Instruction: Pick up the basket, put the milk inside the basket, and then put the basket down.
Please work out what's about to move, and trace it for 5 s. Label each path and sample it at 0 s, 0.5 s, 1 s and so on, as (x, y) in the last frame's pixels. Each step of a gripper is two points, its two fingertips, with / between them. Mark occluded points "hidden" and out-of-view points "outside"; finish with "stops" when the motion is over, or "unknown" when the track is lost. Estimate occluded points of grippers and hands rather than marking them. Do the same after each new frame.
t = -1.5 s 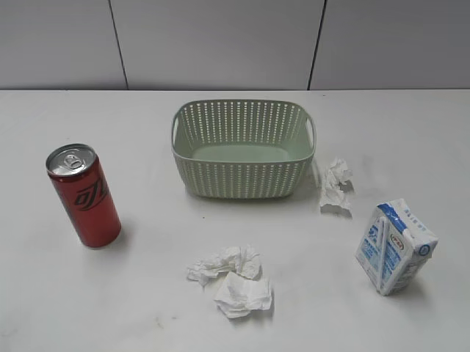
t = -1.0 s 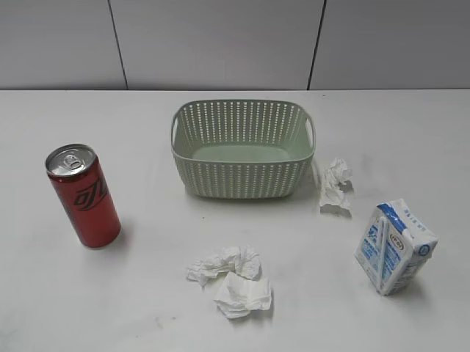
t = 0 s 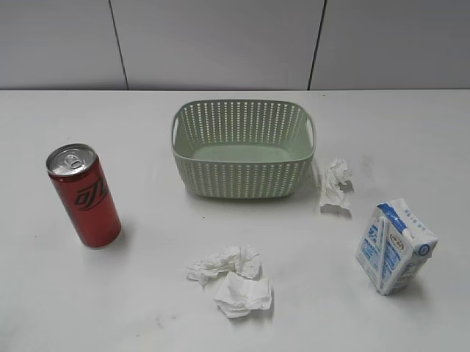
green perforated plastic basket: (244, 148) (244, 148) (244, 148) (244, 148) (244, 148) (245, 149) (251, 149) (253, 118) (249, 119) (244, 151) (241, 171)
robot's left gripper: outside outside (18, 13)/(62, 20) (141, 80)/(178, 81) (166, 139)/(199, 139) (177, 148)/(201, 147) (191, 154)/(192, 154) (180, 117)/(181, 117) (162, 97)/(163, 97) (148, 181)/(149, 181) (153, 185)/(153, 184)
robot's right gripper: outside outside outside outside outside outside outside outside outside outside (454, 220)/outside

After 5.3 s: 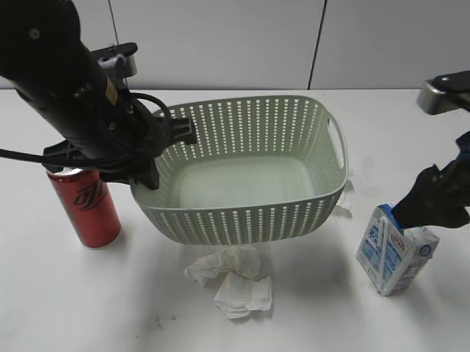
green perforated plastic basket: (240, 170) (238, 171) (234, 171) (235, 173) (238, 176) (238, 180) (235, 190) (234, 194) (233, 197) (236, 193) (239, 190)
blue and white milk carton: (397, 247) (397, 247) (407, 238) (421, 125) (355, 100) (264, 155) (258, 184) (257, 185) (256, 186) (259, 182) (261, 179)
robot's left gripper: (153, 184)/(153, 184) (151, 183)/(151, 183) (149, 183)/(150, 183) (148, 176)/(149, 176) (155, 186)/(155, 186) (157, 185)/(157, 185) (153, 193)/(154, 192) (148, 198)/(149, 198) (152, 196)/(153, 196) (157, 194)/(157, 194) (157, 193)/(158, 193)
robot's right gripper: (401, 221)/(434, 205) (384, 245)/(416, 233) (386, 247)/(403, 242) (438, 123)/(459, 118) (329, 65)/(350, 57) (250, 153)/(267, 143) (242, 155)/(280, 131) (331, 62)/(376, 48) outside outside outside

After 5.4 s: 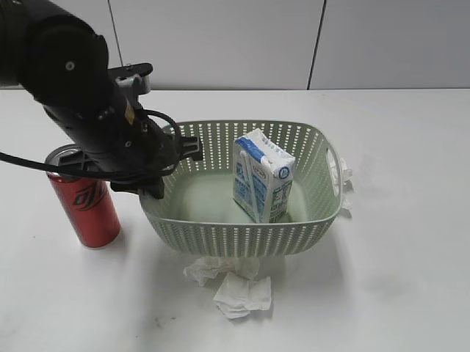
green perforated plastic basket: (241, 188) (246, 133) (251, 103) (253, 139) (253, 147) stops
blue and white milk carton: (263, 177) (266, 122) (268, 92) (267, 131) (266, 135) stops
robot's left gripper: (158, 192)/(159, 192) (169, 126)/(170, 126) (182, 114)/(183, 113) (185, 134)/(193, 134) (165, 116)/(209, 110) (85, 18)/(131, 12) outside/(6, 17) outside outside outside outside

